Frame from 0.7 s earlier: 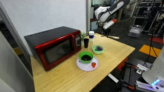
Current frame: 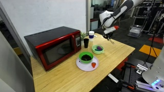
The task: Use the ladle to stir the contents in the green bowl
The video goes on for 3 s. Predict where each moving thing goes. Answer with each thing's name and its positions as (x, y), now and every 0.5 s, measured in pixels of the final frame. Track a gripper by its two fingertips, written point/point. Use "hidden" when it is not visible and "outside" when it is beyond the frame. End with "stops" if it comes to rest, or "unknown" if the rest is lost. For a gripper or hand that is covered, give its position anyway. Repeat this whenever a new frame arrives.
wooden spoon: (110, 40) (111, 44) (112, 49) (112, 51) (113, 52) stops
gripper: (110, 39)/(108, 40) (111, 43)/(110, 43) (111, 46)/(110, 47) (112, 49)/(110, 49) (112, 50)/(111, 50) (114, 49)/(110, 50) (111, 43)/(105, 44)

